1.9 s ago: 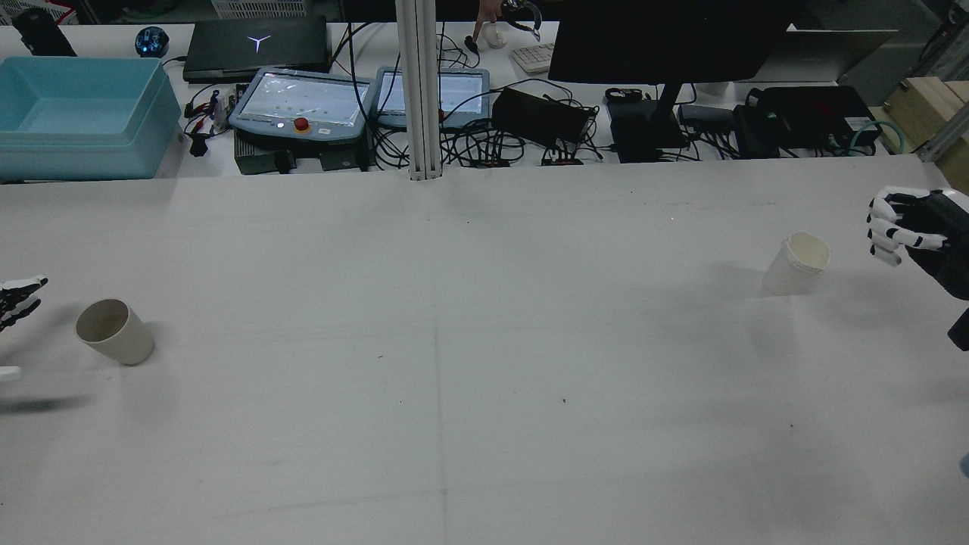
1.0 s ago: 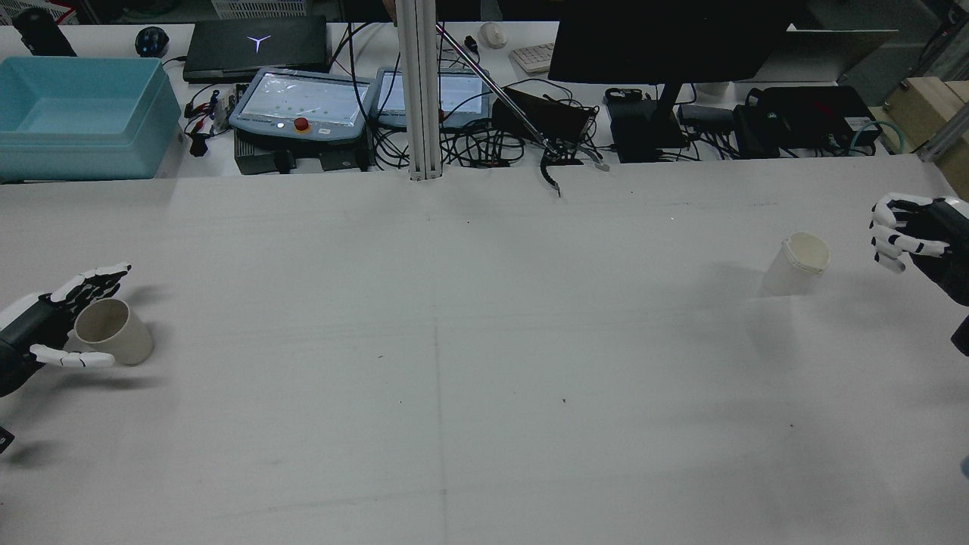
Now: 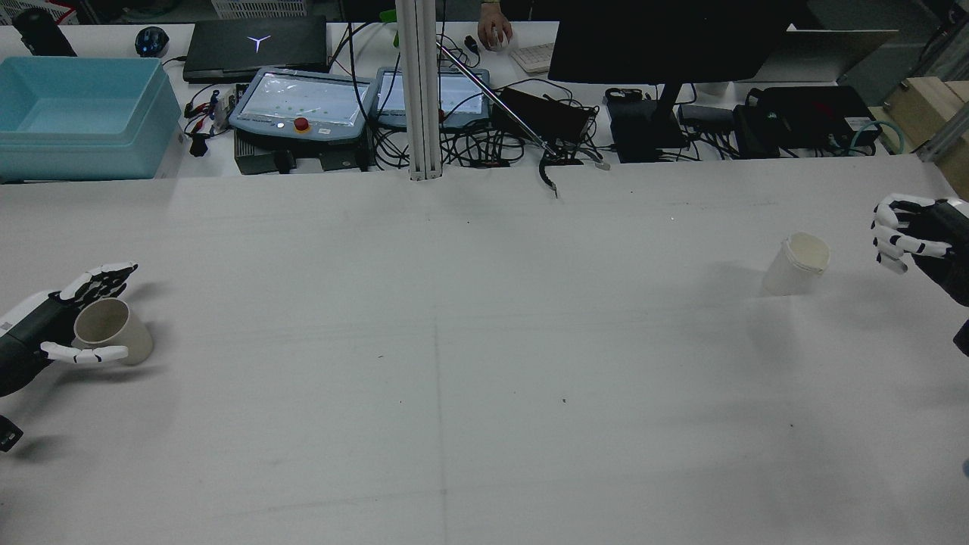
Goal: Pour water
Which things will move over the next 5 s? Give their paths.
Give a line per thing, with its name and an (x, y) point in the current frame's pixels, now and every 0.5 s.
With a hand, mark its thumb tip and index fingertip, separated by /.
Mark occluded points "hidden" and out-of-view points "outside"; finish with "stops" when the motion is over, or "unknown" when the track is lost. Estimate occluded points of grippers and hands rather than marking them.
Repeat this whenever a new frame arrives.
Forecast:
beige plastic cup: (115, 332) (115, 331) (115, 330) (114, 326) (112, 315) (110, 304) stops
left robot hand: (127, 351)/(136, 263) (132, 349)/(133, 275) (138, 348)/(131, 286) (139, 342)/(127, 290) (135, 329)/(124, 279) (131, 316)/(120, 268) stops
right robot hand: (878, 232)/(880, 215) (879, 232)/(881, 216) (880, 233)/(883, 216) (881, 240)/(880, 223) (880, 260)/(870, 239) (879, 279)/(859, 256) (865, 294)/(848, 251) (846, 301)/(836, 242) (833, 298)/(824, 242) (821, 289)/(812, 236) (805, 280)/(798, 230)

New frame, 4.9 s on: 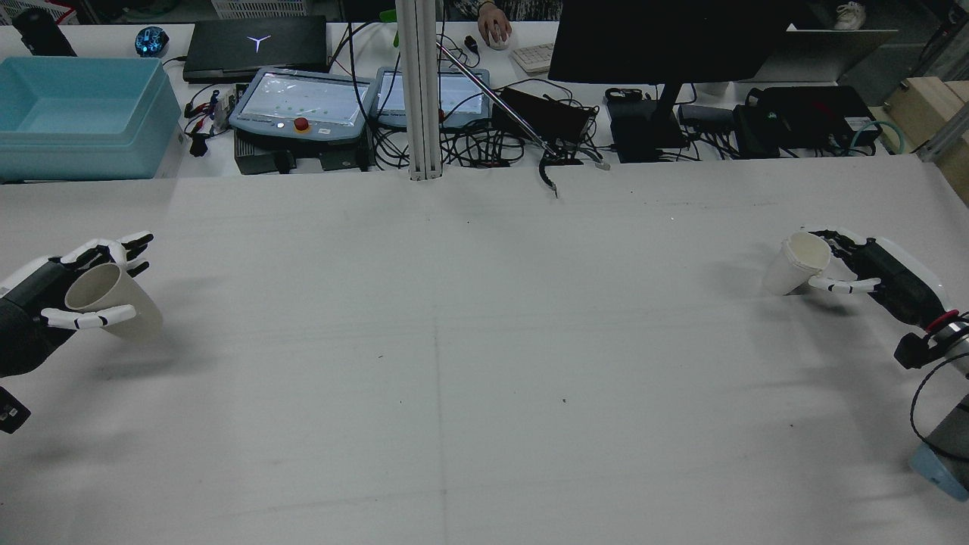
beige plastic cup: (114, 301) (106, 304) (103, 307) (113, 304) (192, 298) (300, 304) (373, 257) (384, 221) (367, 216) (230, 213) (101, 242)
white paper cup: (796, 263) (779, 253) (755, 258) (770, 227) (761, 154) (691, 94) (553, 139) (470, 204) (501, 199) (651, 173) (775, 178)
left robot hand: (135, 310)/(123, 266) (126, 314)/(115, 270) (123, 316)/(112, 272) (133, 313)/(123, 269) (214, 309)/(204, 264) (328, 317)/(317, 269) (402, 276)/(396, 220) (413, 242)/(410, 182) (396, 237)/(393, 178) (256, 230)/(251, 174) (125, 258)/(120, 204)
right robot hand: (810, 282)/(801, 232) (779, 270)/(784, 223) (757, 275)/(754, 235) (754, 242)/(766, 200) (743, 165)/(763, 116) (671, 105)/(698, 48) (530, 153)/(552, 96) (443, 222)/(459, 166) (470, 212)/(485, 160) (624, 180)/(649, 134) (752, 178)/(781, 139)

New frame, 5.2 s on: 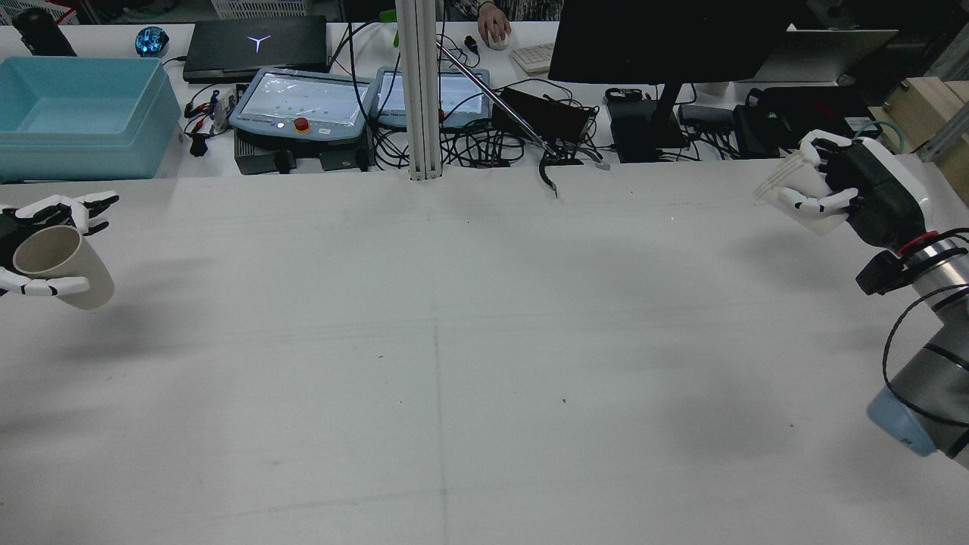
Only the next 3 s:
beige plastic cup: (65, 266) (29, 298) (16, 317) (9, 332) (7, 341) (9, 346) (11, 350)
white paper cup: (802, 194) (847, 235) (836, 235) (811, 224) (817, 214) (839, 206) (855, 200)
left robot hand: (88, 283)/(83, 230) (47, 318)/(40, 263) (34, 338)/(26, 282) (27, 353)/(18, 297) outside outside outside
right robot hand: (781, 192)/(809, 156) (829, 236)/(855, 205) (858, 238)/(870, 196) (883, 229)/(876, 172) (889, 222)/(876, 161) (886, 215)/(873, 158) (883, 210)/(871, 156)

